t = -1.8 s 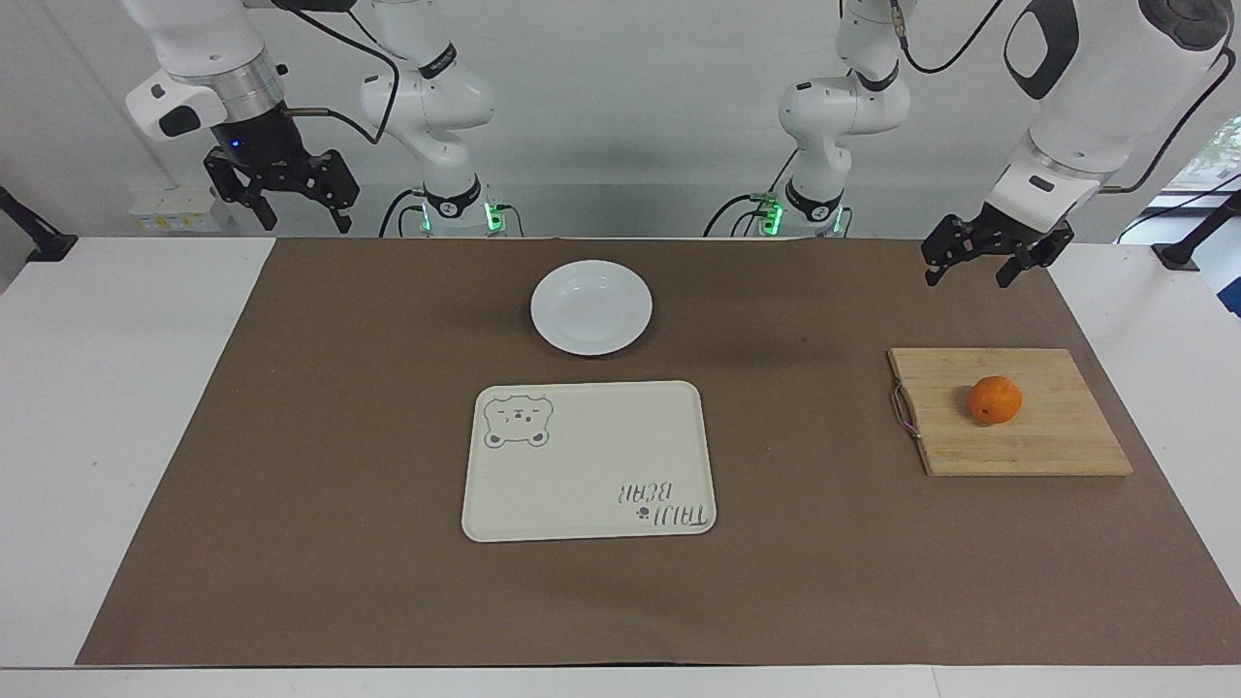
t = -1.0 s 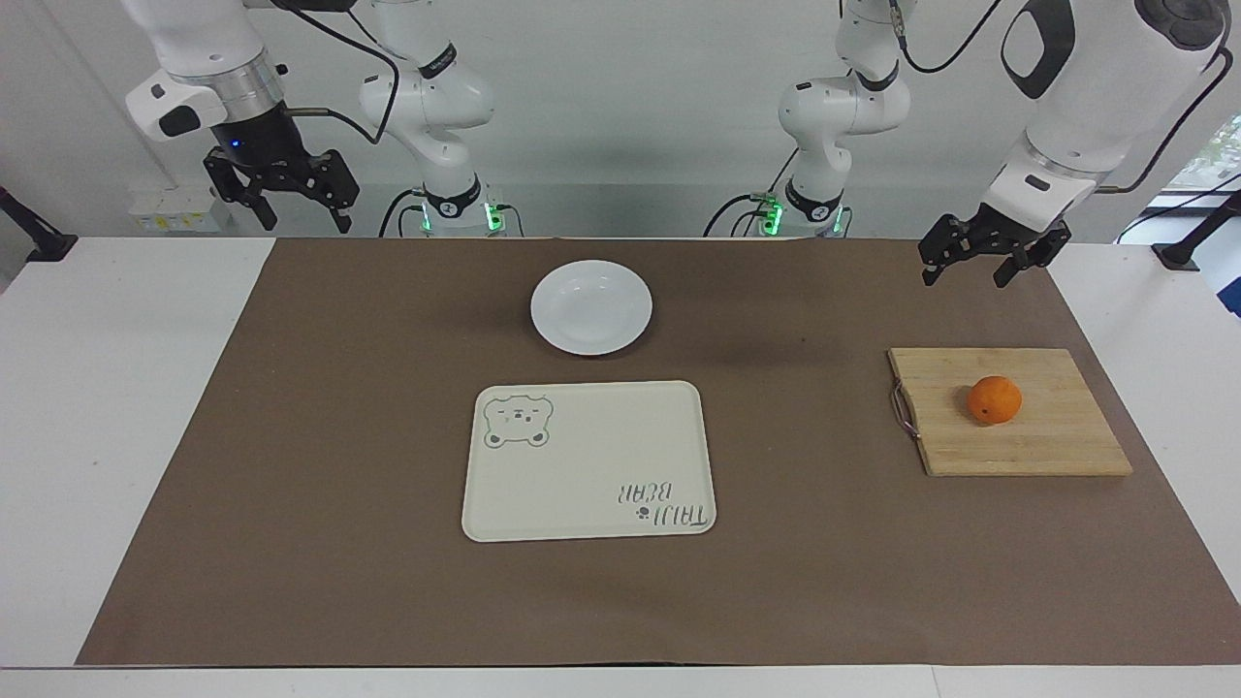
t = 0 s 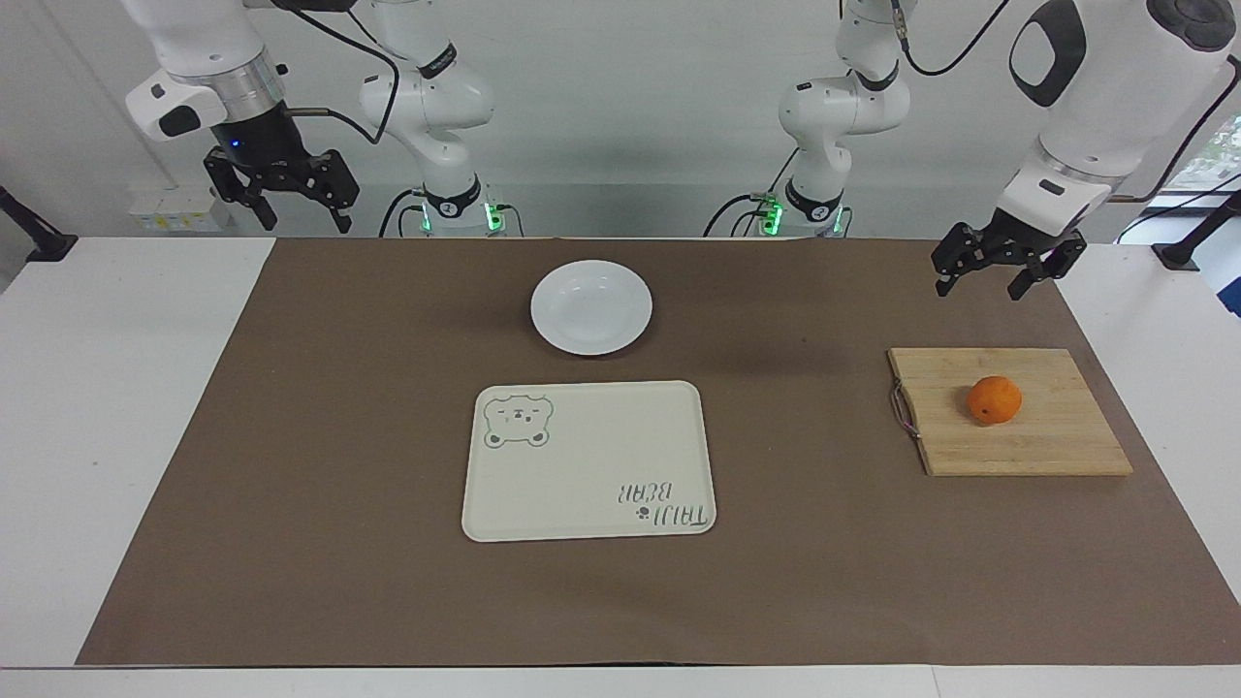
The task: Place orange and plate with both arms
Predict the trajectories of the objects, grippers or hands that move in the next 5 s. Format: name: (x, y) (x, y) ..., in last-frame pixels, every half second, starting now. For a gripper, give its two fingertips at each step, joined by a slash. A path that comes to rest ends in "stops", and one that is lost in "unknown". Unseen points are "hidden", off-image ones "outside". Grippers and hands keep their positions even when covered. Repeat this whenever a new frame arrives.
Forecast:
orange: (995, 399) (995, 399) (995, 399) (995, 399) (995, 399) (995, 399) (998, 401) (1004, 402) (1007, 403) (1011, 396) (989, 361)
robot's left gripper: (948, 292)/(1015, 294) (970, 311)/(1036, 315) (986, 333)/(1051, 339) (1001, 373)/(1061, 378) (995, 396)/(1051, 399) (984, 408)/(1035, 407) (969, 409)/(1018, 410) (977, 406)/(1026, 408) (980, 406)/(1022, 409) (985, 399)/(1029, 402) (962, 368)/(1010, 369)

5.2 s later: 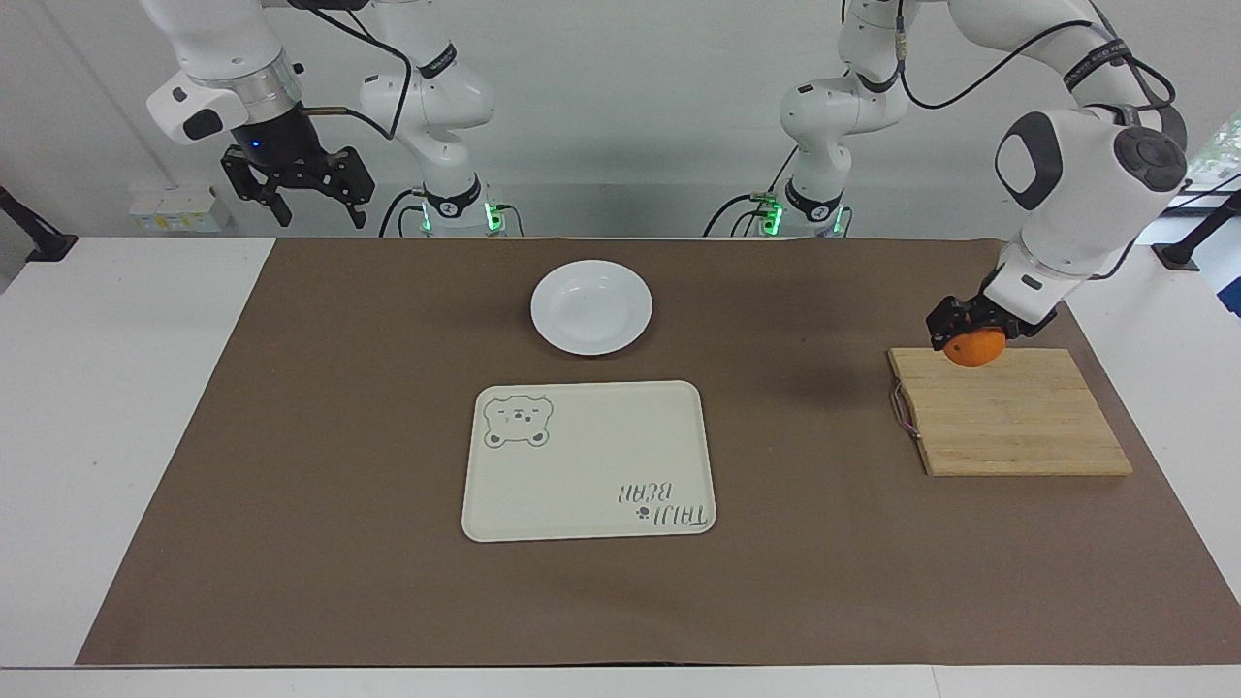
orange: (973, 343) (909, 288) (820, 244) (737, 243) (660, 264) (620, 290) (601, 302) (590, 309) (582, 316) (566, 299) (564, 302)
robot's left gripper: (940, 347)/(990, 347) (874, 292)/(928, 293) (787, 246)/(842, 255) (712, 237)/(759, 258) (636, 263)/(672, 288) (602, 286)/(633, 312) (587, 304)/(614, 329) (576, 296)/(608, 324) (617, 299)/(659, 324) (707, 322)/(761, 344) (785, 321)/(849, 345)
robot's right gripper: (289, 220)/(358, 223) (282, 221)/(352, 224) (273, 222)/(341, 225) (268, 222)/(336, 225) (268, 222)/(336, 226) (283, 232)/(350, 232) (333, 268)/(389, 261) (384, 279)/(430, 264) (436, 294)/(471, 278) (461, 302)/(490, 281) (493, 318)/(516, 293)

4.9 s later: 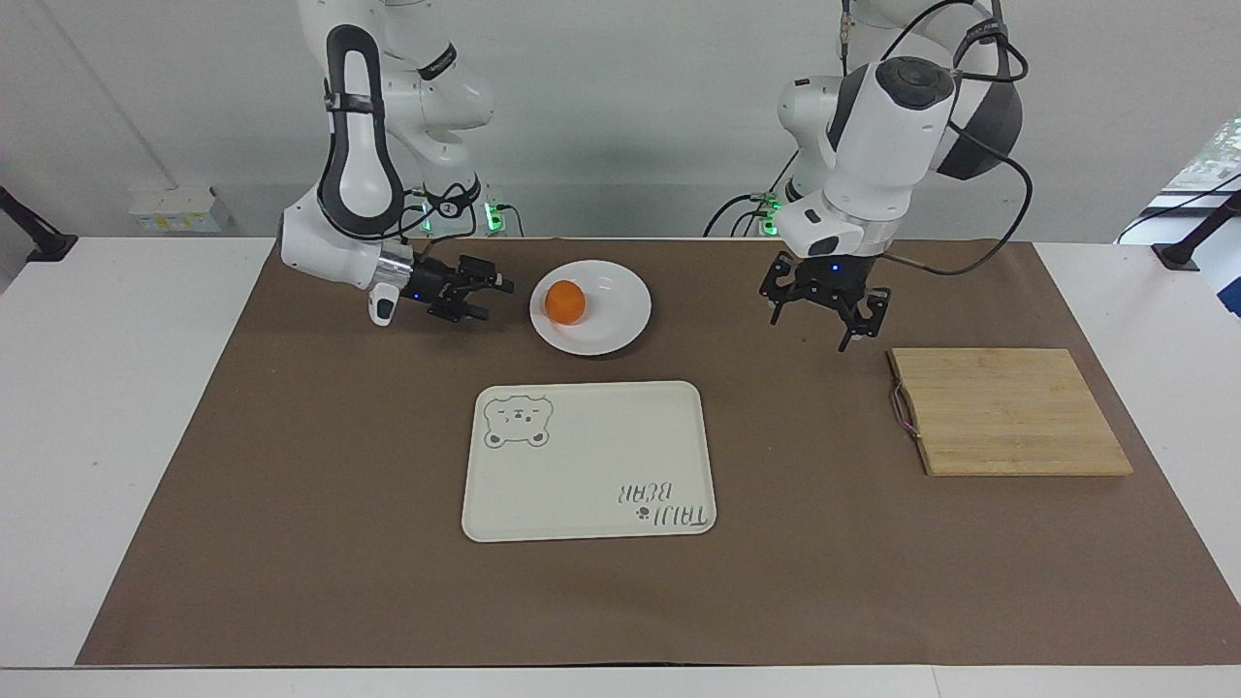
orange: (564, 302) (564, 301) (564, 301) (564, 301) (566, 301) (567, 302) (572, 302) (574, 304) (559, 321) (550, 384) (548, 422)
white plate: (591, 306) (591, 306) (591, 306) (591, 306) (591, 306) (593, 306) (597, 310) (601, 310) (588, 331) (582, 395) (581, 435)
robot's left gripper: (780, 323)/(843, 346) (791, 317)/(856, 340) (934, 329)/(1007, 337) (967, 308)/(1032, 305) (960, 278)/(1024, 275) stops
robot's right gripper: (489, 316)/(512, 291) (517, 320)/(538, 295) (533, 314)/(542, 304) (534, 313)/(542, 304) (538, 312)/(544, 306) (540, 312)/(542, 309) (544, 311)/(545, 310) (547, 313)/(547, 312) (528, 332)/(529, 331) (515, 389)/(515, 388) (518, 432)/(519, 431)

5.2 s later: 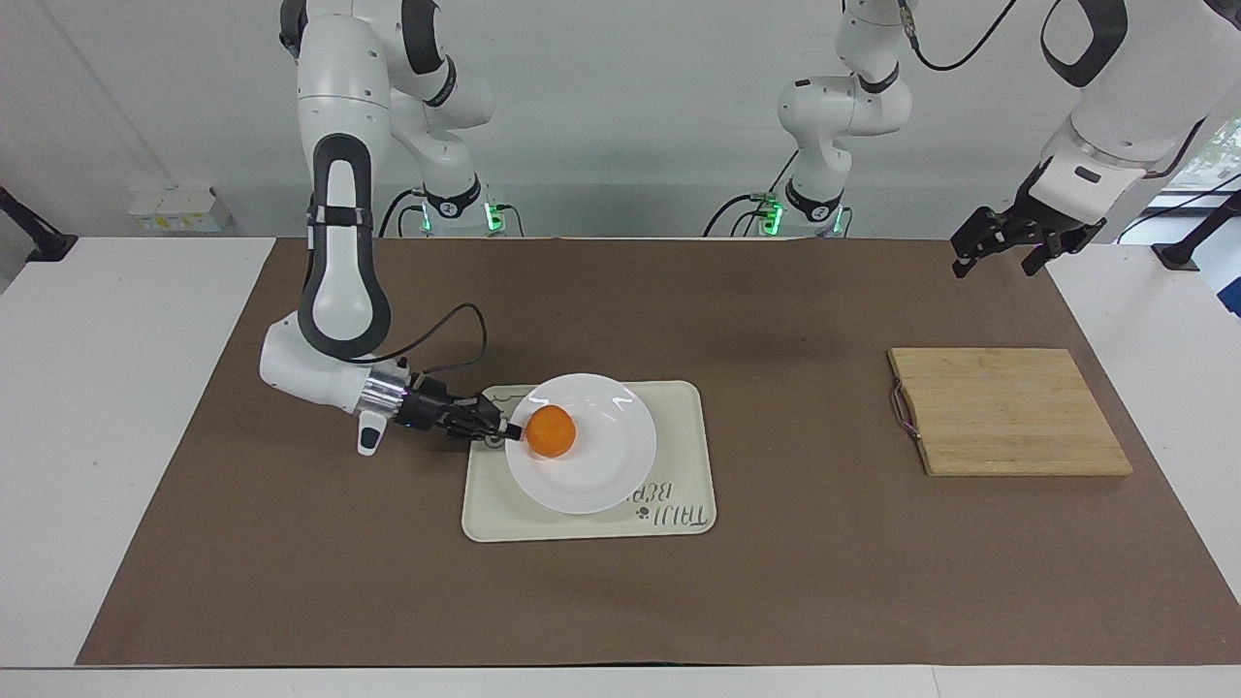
robot's right gripper: (517, 436)/(518, 435) (527, 441)/(528, 441) (533, 437)/(535, 436) (508, 444)/(530, 428) (457, 438)/(493, 419) (371, 404)/(428, 394) (306, 338)/(370, 334) (264, 246)/(335, 245) (266, 244)/(337, 243) (263, 230)/(337, 230) (261, 228)/(335, 228)

